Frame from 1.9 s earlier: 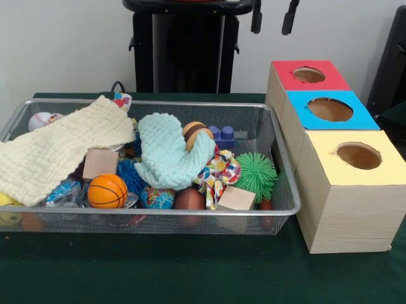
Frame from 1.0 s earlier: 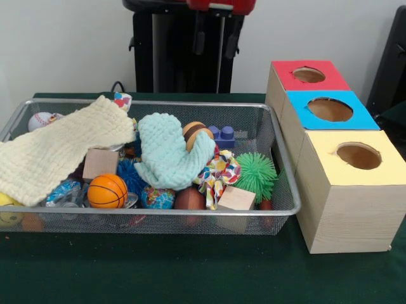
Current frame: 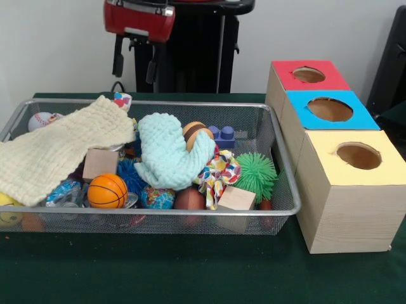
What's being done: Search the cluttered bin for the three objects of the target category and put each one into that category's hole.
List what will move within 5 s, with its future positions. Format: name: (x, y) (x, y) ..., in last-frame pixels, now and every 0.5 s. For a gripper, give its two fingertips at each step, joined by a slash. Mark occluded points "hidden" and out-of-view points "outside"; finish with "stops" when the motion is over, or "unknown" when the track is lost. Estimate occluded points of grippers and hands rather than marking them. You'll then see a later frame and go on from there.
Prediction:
mint green cloth: (171, 155) (171, 155) (172, 155) (172, 156) (171, 157) (172, 157) (177, 150) (204, 137) (212, 139) (219, 137) (212, 143)
blue spiky ball: (151, 143) (151, 143) (152, 143) (151, 143) (151, 142) (158, 138) (179, 125) (224, 104) (252, 111) hidden (257, 123)
gripper: (143, 81)/(118, 77) (155, 107)/(131, 104) (179, 131)/(157, 130) (182, 143)/(161, 143) (169, 151)/(152, 150) (157, 151)/(157, 151) (176, 129)/(176, 129) (227, 104)/(227, 104) (255, 111)/(255, 111) (275, 116)/(275, 116) (253, 123)/(253, 123)

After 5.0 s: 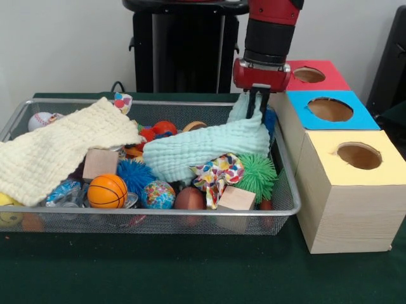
blue spiky ball: (257, 123) (251, 125) (247, 130) hidden hidden hidden hidden hidden hidden hidden hidden
gripper: (253, 123)/(253, 123) (243, 122)/(241, 121) (244, 126)/(225, 123) (258, 99)/(237, 97) (268, 75)/(247, 72) (255, 89)/(234, 83) (220, 102)/(198, 95) (186, 106)/(165, 97) (181, 116)/(161, 106) (179, 122)/(159, 113) (172, 128)/(153, 119)

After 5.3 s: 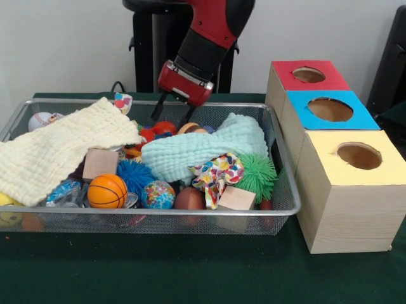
toy hamburger: (193, 138) (193, 138) (203, 141) (200, 142) (199, 142) (197, 143) hidden hidden hidden (196, 143) (193, 143)
gripper: (172, 129)/(153, 120) (172, 136)/(154, 128) (193, 133)/(173, 124) (200, 140)/(179, 132) (199, 145)/(179, 137) (203, 144)/(181, 135) (219, 122)/(193, 110) (197, 131)/(172, 120) (193, 141)/(172, 131) (195, 149)/(177, 139) (183, 148)/(183, 148)

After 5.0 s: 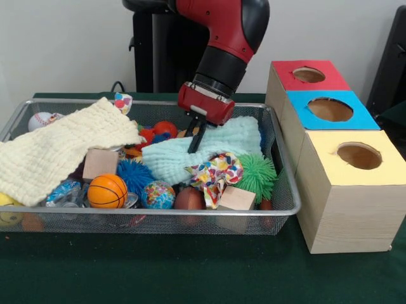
mint green cloth: (204, 150) (211, 148) (235, 132) (239, 131) (234, 140) (238, 144) (244, 141) (251, 136) stops
gripper: (183, 148)/(183, 148) (201, 145)/(201, 145) (245, 119)/(245, 119) (257, 110)/(257, 110) (234, 134)/(234, 134) (262, 154)/(241, 150) (266, 154)/(245, 149) (276, 127)/(254, 121) (275, 106)/(254, 99) (271, 105)/(249, 98) (221, 118)/(198, 109)

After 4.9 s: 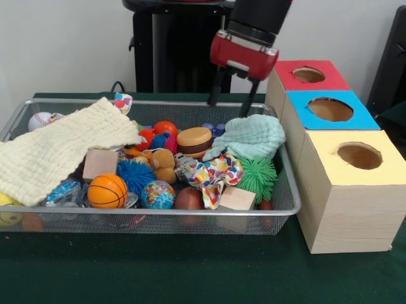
small brown teddy bear: (163, 167) (163, 167) (163, 167) (163, 167) (162, 170) (159, 172) (157, 172) (155, 174) (159, 170) stops
gripper: (236, 114)/(214, 106) (170, 129)/(148, 119) (170, 145)/(148, 136) (185, 155)/(164, 147) (189, 161)/(168, 154) (183, 165)/(162, 157) (177, 164)/(156, 157) (174, 167)/(153, 160) (175, 163)/(154, 155) (167, 155)/(146, 146) (157, 159)/(136, 150)

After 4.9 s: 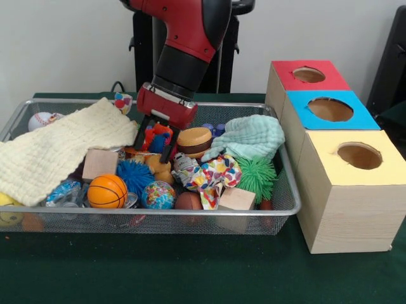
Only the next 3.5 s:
gripper: (157, 159)/(136, 150) (163, 163)/(143, 155) (176, 158)/(156, 150) (171, 160)/(151, 152) (168, 161)/(148, 153) (170, 163)/(150, 155) (176, 162)/(156, 154) (176, 165)/(156, 157)

